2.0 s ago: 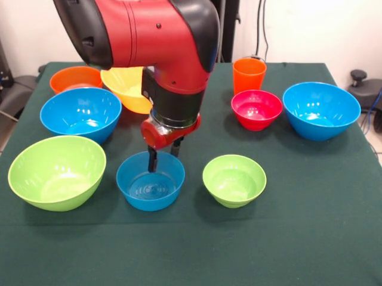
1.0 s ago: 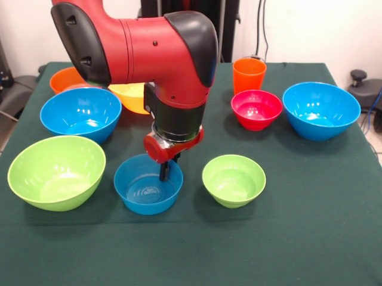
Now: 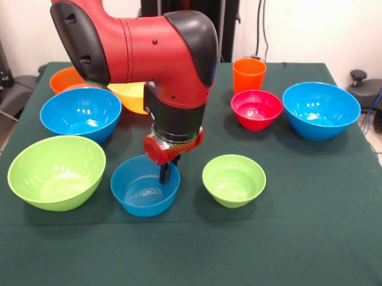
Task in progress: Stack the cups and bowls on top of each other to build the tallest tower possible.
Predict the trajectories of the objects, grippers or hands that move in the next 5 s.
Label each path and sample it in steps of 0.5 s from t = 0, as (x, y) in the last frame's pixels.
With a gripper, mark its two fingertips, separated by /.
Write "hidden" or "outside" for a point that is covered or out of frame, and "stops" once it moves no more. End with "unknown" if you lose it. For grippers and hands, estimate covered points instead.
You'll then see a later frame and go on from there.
translucent blue bowl: (145, 185) (144, 181) (144, 171) (145, 156) (148, 145) (149, 141) (162, 139) (188, 134) (210, 126) (223, 121) (226, 124)
gripper: (171, 180)/(171, 180) (170, 177)/(170, 177) (168, 163)/(168, 163) (168, 150)/(168, 150) (171, 139)/(171, 139) (173, 135)/(173, 135) (184, 133)/(184, 133) (210, 128)/(210, 128) (228, 121)/(228, 121) (239, 116)/(239, 116) (242, 119)/(242, 119)

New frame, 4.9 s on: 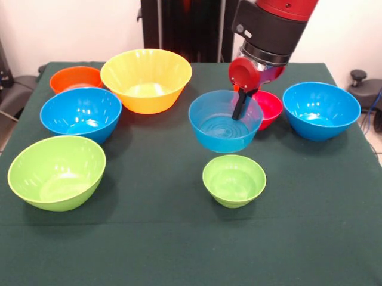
translucent blue bowl: (226, 121) (227, 134) (234, 148) (247, 158) (238, 158) (225, 156) (222, 158) (224, 164) (226, 169) (224, 171) (221, 170)
small green bowl: (234, 181) (234, 181) (234, 181) (234, 181) (234, 181) (225, 177) (221, 178) (220, 184) stops
gripper: (242, 118)/(242, 118) (239, 129)/(239, 129) (257, 149)/(257, 149) (270, 157)/(270, 157) (261, 157)/(261, 157) (244, 156)/(244, 156) (242, 160)/(242, 160) (243, 165)/(243, 165) (247, 171)/(247, 171) (245, 174)/(245, 174) (241, 170)/(241, 170)

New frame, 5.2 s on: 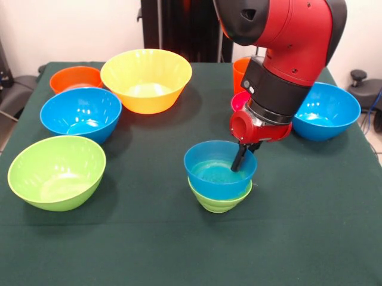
translucent blue bowl: (220, 170) (229, 166) (228, 166) (225, 167) (214, 177) (209, 182) (210, 181) (213, 177) (220, 174) (225, 173) (225, 173)
gripper: (240, 171)/(240, 171) (247, 170)/(231, 173) (247, 170)/(231, 173) (245, 168)/(229, 170) (237, 158)/(218, 159) (229, 154)/(209, 154) (235, 153)/(215, 153) (240, 150)/(220, 150) (249, 150)/(229, 150) (260, 145)/(240, 146) (269, 125)/(249, 126)

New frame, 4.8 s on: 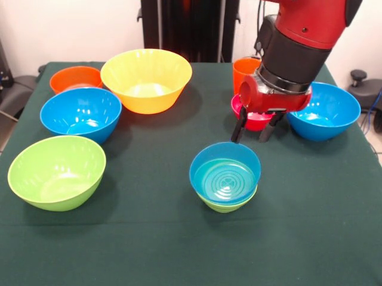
gripper: (263, 141)/(242, 142) (272, 114)/(250, 114) (245, 90)/(221, 88) (204, 87)/(179, 84) (175, 88)/(150, 84) (164, 95)/(138, 91) (159, 106)/(133, 102) (154, 111)/(128, 107) (157, 118)/(132, 116) (166, 127)/(143, 126) (170, 125)/(148, 125)

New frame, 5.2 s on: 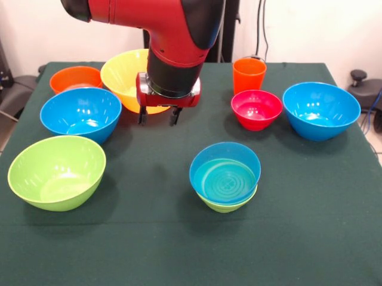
gripper: (170, 125)/(149, 125) (171, 125)/(149, 125) (165, 124)/(143, 124) (156, 139)/(131, 138) (161, 145)/(136, 144) (179, 151)/(156, 151) (167, 153)/(145, 153) (152, 151)/(129, 151) (146, 152)/(123, 151) (124, 150)/(100, 148) (94, 147)/(69, 144)

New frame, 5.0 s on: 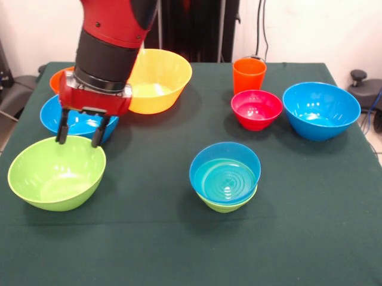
large green bowl: (57, 173) (57, 173) (57, 173) (62, 172) (63, 172) (66, 172) (69, 171) (68, 178) (68, 177) (75, 161) (100, 144)
gripper: (93, 147)/(68, 144) (107, 154)/(83, 153) (127, 160)/(105, 160) (136, 161)/(115, 161) (132, 160)/(111, 160) (133, 169)/(113, 170) (134, 173)/(114, 175) (115, 174)/(114, 174) (113, 174)/(113, 174) (121, 160)/(121, 160) (139, 143)/(139, 143)

